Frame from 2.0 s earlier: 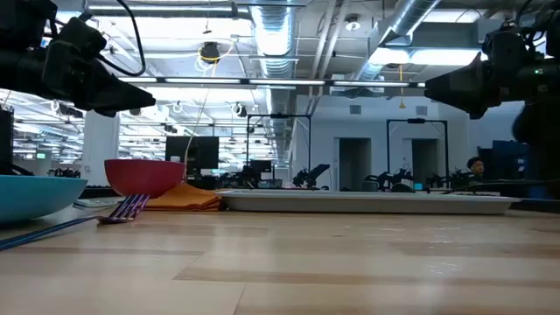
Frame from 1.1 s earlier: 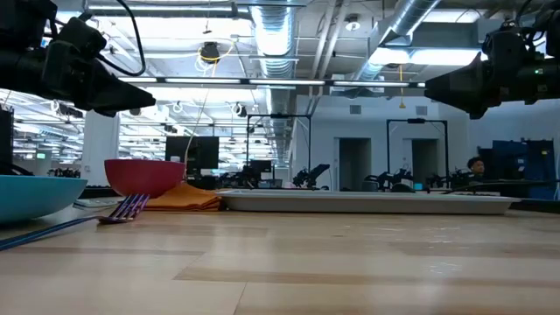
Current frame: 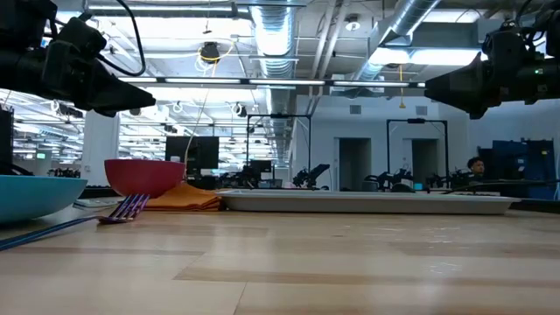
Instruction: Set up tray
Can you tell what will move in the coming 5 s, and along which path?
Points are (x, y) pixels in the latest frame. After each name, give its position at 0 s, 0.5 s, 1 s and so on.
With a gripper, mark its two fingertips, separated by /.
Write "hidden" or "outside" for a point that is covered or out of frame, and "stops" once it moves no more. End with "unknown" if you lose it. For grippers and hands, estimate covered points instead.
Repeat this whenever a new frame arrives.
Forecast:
robot's left gripper: (155, 103)/(152, 101) (155, 103)/(152, 101) (155, 103)/(152, 101) (153, 93)/(148, 88) (154, 88)/(150, 80) (151, 106)/(148, 99) (160, 84)/(159, 75) (158, 30)/(156, 19) outside (203, 40)/(207, 35) (202, 38)/(206, 33)
robot's right gripper: (425, 86)/(425, 94) (425, 86)/(425, 94) (425, 86)/(425, 94) (425, 86)/(425, 94) (425, 86)/(425, 94) (426, 77)/(425, 83) (427, 66)/(426, 73) (437, 16)/(431, 25) (387, 51)/(378, 62) (378, 153)/(368, 158) (361, 211)/(356, 206)

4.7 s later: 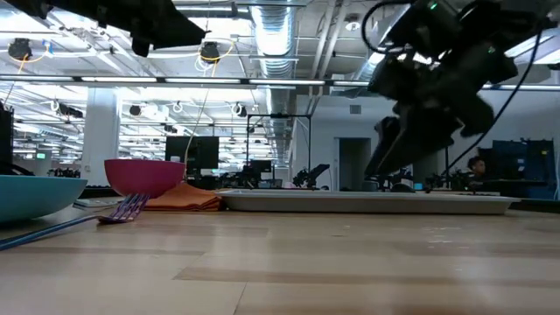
light grey tray: (367, 201) (362, 201) (363, 199) (374, 195) (377, 203) (376, 212) stops
robot's left gripper: (203, 39)/(206, 35) (202, 38)/(206, 33) (203, 39)/(206, 34) (203, 38)/(207, 32) (204, 38)/(207, 32) (207, 32)/(209, 26) (196, 37)/(196, 32) (192, 51)/(191, 49) (192, 51)/(192, 48) (192, 51)/(193, 48) (198, 41)/(199, 37)
robot's right gripper: (374, 177)/(364, 177) (354, 215)/(351, 211) (342, 201)/(341, 201) (379, 201)/(377, 201) (401, 197)/(389, 203) (372, 150)/(358, 167) (344, 83)/(340, 103) (364, 78)/(362, 100) outside outside outside

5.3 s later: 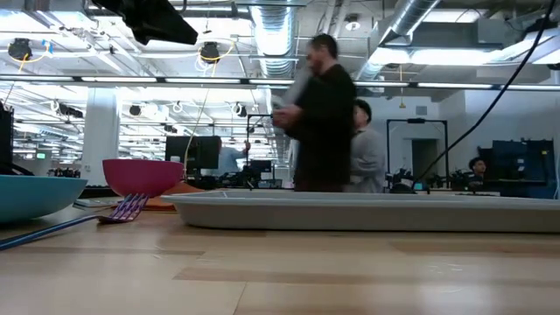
yellow mug: hidden hidden (557, 96) (532, 110) (491, 133) (449, 156) (438, 167) (434, 175) (432, 179) stops
robot's left gripper: (198, 41)/(199, 37) (198, 40)/(199, 36) (198, 40)/(199, 36) (199, 39)/(200, 34) (198, 39)/(199, 35) (196, 44)/(197, 40) (196, 45)/(197, 41) (196, 45)/(197, 41) (196, 45)/(196, 41) (188, 57)/(189, 54) (151, 89)/(150, 83)
robot's right gripper: outside outside outside (476, 117)/(475, 117) (438, 135)/(438, 135) (433, 152)/(433, 152) (436, 167)/(435, 167) (427, 168)/(426, 167) (428, 168)/(425, 165) (411, 134)/(407, 132) (371, 100)/(369, 100)

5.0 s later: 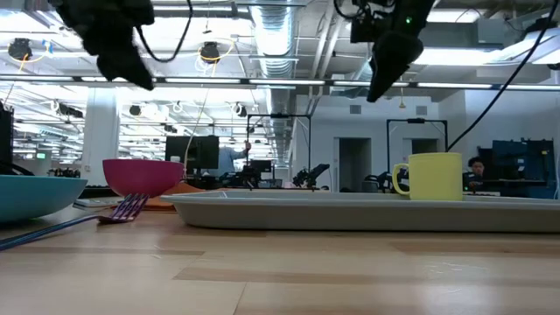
teal plate: (17, 198) (18, 198) (20, 198) (26, 194) (107, 123) (288, 147) (310, 181) (304, 189) stops
robot's left gripper: (151, 89)/(150, 83) (81, 147)/(71, 144) (59, 189)/(44, 190) (32, 199)/(30, 199) (160, 90)/(160, 90) (267, 123)/(267, 123) (279, 177)/(280, 177) (284, 170)/(285, 174) (247, 97)/(246, 98) (203, 9)/(203, 9) (157, 44)/(157, 44)
robot's right gripper: (371, 100)/(369, 100) (358, 85)/(354, 86) (356, 83)/(352, 85) (355, 83)/(353, 85) (357, 84)/(354, 86) (385, 96)/(381, 98) (395, 99)/(391, 101) (396, 99)/(391, 101) (380, 109)/(376, 114) (332, 154)/(330, 157) (311, 152)/(310, 155)

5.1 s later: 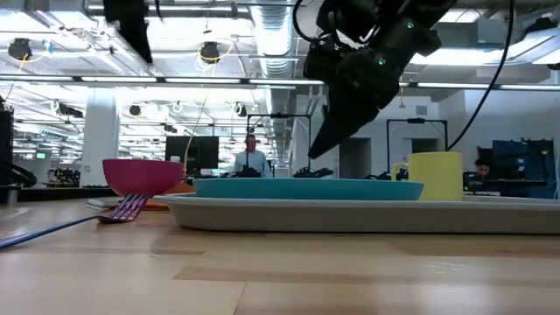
pink bowl: (143, 178) (143, 178) (143, 178) (145, 177) (163, 150) (214, 107) (275, 84) (307, 137) (306, 152) (309, 156) (312, 160)
robot's left gripper: (152, 68)/(152, 69) (161, 137)/(160, 138) (158, 155)/(159, 155) (157, 177)/(158, 179) (161, 157)/(161, 157) (211, 65)/(211, 65) (237, 92)/(237, 92) (245, 151)/(245, 151) (256, 153)/(251, 153) (273, 150)/(260, 153) (254, 103)/(238, 102)
robot's right gripper: (311, 152)/(310, 155) (310, 152)/(309, 155) (311, 154)/(309, 156) (311, 154)/(309, 156) (331, 158)/(328, 160) (365, 125)/(361, 130) (424, 111)/(417, 116) (493, 117)/(489, 119) (501, 112)/(497, 114) stops

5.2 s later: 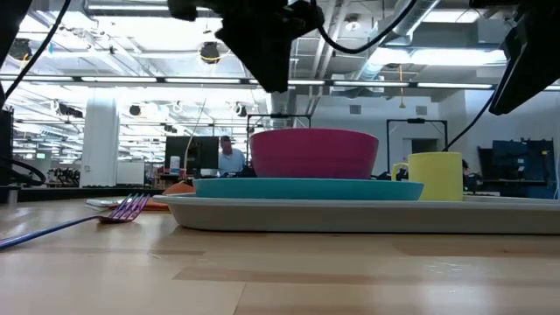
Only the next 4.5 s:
pink bowl: (313, 162) (306, 160) (298, 159) (291, 160) (290, 160) (290, 160) (302, 154) (305, 160) stops
robot's left gripper: (281, 93)/(272, 94) (276, 142)/(276, 142) (261, 164)/(261, 164) (261, 166)/(261, 166) (304, 152)/(304, 152) (341, 141)/(341, 141) (342, 172)/(342, 172) (343, 169)/(343, 169) (304, 91)/(304, 91) (231, 41)/(230, 41)
robot's right gripper: (500, 112)/(495, 114) (499, 112)/(493, 113) (496, 111)/(491, 112) (495, 110)/(489, 111) (495, 110)/(489, 111) (495, 110)/(489, 111) (495, 110)/(489, 111) (491, 109)/(485, 109) (464, 98)/(460, 99) (426, 110)/(426, 110)

